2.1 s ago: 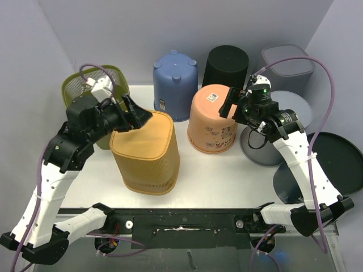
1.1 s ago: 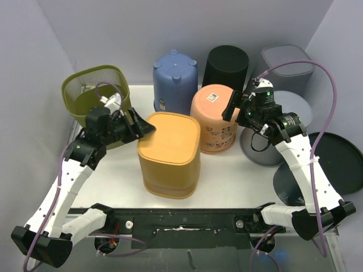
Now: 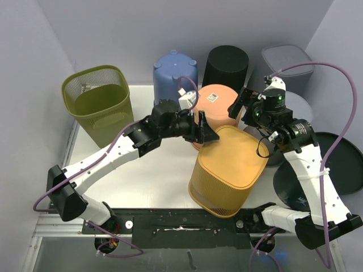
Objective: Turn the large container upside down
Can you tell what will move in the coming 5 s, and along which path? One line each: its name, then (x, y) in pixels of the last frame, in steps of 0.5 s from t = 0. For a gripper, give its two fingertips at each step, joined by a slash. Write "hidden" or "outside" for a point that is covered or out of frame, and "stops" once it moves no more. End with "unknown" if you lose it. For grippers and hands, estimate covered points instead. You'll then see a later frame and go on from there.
olive green slotted bin: (101, 108) (101, 108) (101, 108) (103, 105) (106, 102) (124, 110) (128, 117) (132, 123) (140, 127) stops
robot's left gripper: (208, 134)/(218, 136) (136, 88)/(149, 84) (111, 76)/(127, 72) (118, 84)/(130, 82) (127, 82)/(127, 82) (124, 80)/(125, 80) (125, 97)/(126, 97) (107, 109)/(117, 103) (105, 127)/(116, 121) stops
robot's right gripper: (229, 108)/(250, 115) (192, 87)/(212, 87) (157, 114)/(177, 108) (198, 112)/(219, 111) (210, 115)/(232, 115) (212, 115)/(234, 116) (215, 115)/(237, 116) (206, 107)/(228, 106) (178, 113)/(199, 106) (167, 114)/(187, 105) (168, 119)/(187, 110)

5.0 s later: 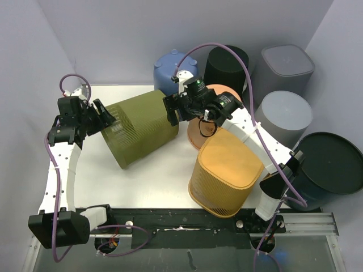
olive green slotted bin: (140, 127) (140, 127) (140, 127) (140, 127) (140, 127) (139, 127) (139, 127) (139, 127) (138, 126) (135, 123) (133, 121)
robot's left gripper: (104, 125)/(114, 119) (105, 125)/(115, 119) (105, 126)/(115, 121) (105, 126)/(115, 121) (104, 126)/(114, 121) (102, 122)/(113, 117) (93, 108)/(106, 102) (99, 128)/(110, 121) (112, 131)/(113, 130) (108, 128)/(109, 127) (108, 127)/(108, 126)
robot's right gripper: (168, 119)/(187, 110) (171, 120)/(190, 113) (169, 113)/(188, 104) (167, 101)/(184, 95) (162, 96)/(180, 91) (161, 92)/(180, 86) (173, 81)/(193, 74) (132, 108)/(151, 97) (128, 110)/(149, 104) (142, 109)/(164, 107) (151, 101)/(171, 102)

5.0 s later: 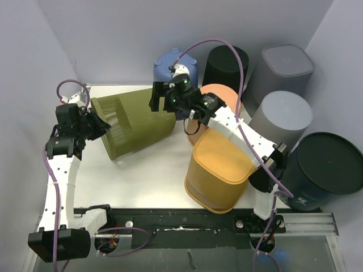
yellow ribbed bin: (223, 167) (223, 167) (223, 167) (223, 167) (223, 167) (229, 165) (243, 161) (247, 158) (247, 158) (246, 157) (245, 155)
light grey round bin: (276, 128) (276, 128) (276, 128) (276, 128) (276, 128) (276, 128) (279, 127) (284, 126) stops
robot's left gripper: (108, 127)/(108, 126) (107, 126)/(108, 126) (105, 127)/(110, 125) (86, 99)/(100, 94) (151, 135)/(161, 137) (181, 170)/(190, 174) (206, 156)/(213, 159) (196, 139)/(205, 142) (129, 119)/(143, 119) (102, 136)/(119, 130) (96, 138)/(112, 131)
robot's right gripper: (150, 104)/(170, 104) (155, 98)/(174, 99) (151, 103)/(170, 101) (171, 81)/(193, 77) (189, 77)/(213, 75) (202, 69)/(227, 69) (202, 70)/(227, 70) (197, 73)/(221, 72) (163, 83)/(183, 83) (144, 91)/(164, 92) (150, 88)/(169, 91)

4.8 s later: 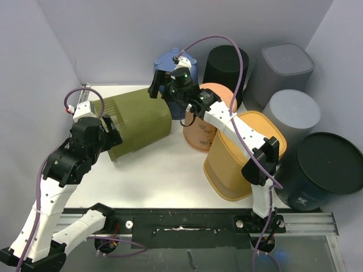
robot's left gripper: (100, 139)/(117, 133) (95, 136)/(111, 128) (126, 135)/(137, 134) (196, 174)/(204, 182) (229, 177)/(233, 187) (215, 140)/(222, 144) (188, 116)/(195, 119) (146, 102)/(157, 103) (140, 106)/(151, 106) (124, 97)/(137, 96) (95, 118)/(111, 111)
robot's right gripper: (149, 89)/(168, 92) (147, 92)/(167, 94) (155, 88)/(177, 86) (215, 57)/(240, 63) (237, 58)/(262, 66) (240, 66)/(265, 75) (218, 111)/(239, 106) (199, 177)/(209, 165) (204, 165)/(223, 156) (177, 152)/(194, 142) (147, 100)/(167, 98)

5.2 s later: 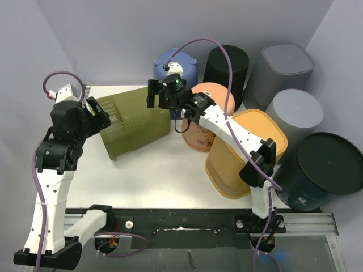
olive green slotted bin: (130, 120) (130, 120) (130, 120) (130, 120) (130, 120) (130, 120) (131, 118) (132, 124) (129, 140) (137, 147) (133, 148)
robot's left gripper: (91, 123)/(107, 115) (96, 134)/(111, 126) (99, 133)/(113, 126) (96, 133)/(110, 126) (94, 133)/(108, 126) (103, 129)/(108, 125) (104, 118)/(109, 114) (119, 119)/(119, 119) (114, 145)/(122, 139) (88, 130)/(101, 123) (116, 104)/(129, 99)
robot's right gripper: (147, 99)/(167, 98) (146, 78)/(166, 82) (139, 82)/(160, 82) (127, 91)/(150, 90) (143, 92)/(164, 96) (147, 97)/(168, 100) (153, 83)/(176, 85) (161, 88)/(184, 86) (190, 101)/(214, 100) (163, 99)/(186, 92) (152, 137)/(169, 123)

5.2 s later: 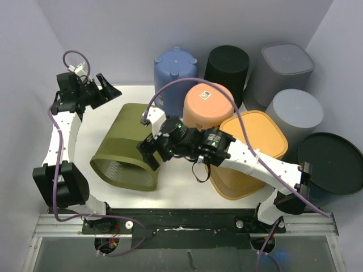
olive green slotted bin: (130, 148) (140, 146) (148, 142) (156, 137) (160, 138) (158, 142) (151, 140) (141, 135) (127, 132) stops
robot's left gripper: (110, 98)/(121, 92) (118, 95)/(127, 90) (121, 106)/(130, 101) (122, 92)/(131, 87) (138, 93)/(144, 90) (129, 110)/(134, 105) (122, 116)/(128, 111) (107, 97)/(110, 90) (114, 82)/(118, 78) (102, 89)/(109, 83) (85, 101)/(93, 95)
robot's right gripper: (144, 158)/(160, 141) (142, 166)/(158, 149) (179, 146)/(198, 133) (172, 140)/(195, 136) (164, 136)/(184, 140) (169, 134)/(187, 141) (170, 138)/(180, 141) (155, 131)/(169, 134) (140, 125)/(155, 127) (145, 124)/(155, 125) (148, 125)/(150, 126)

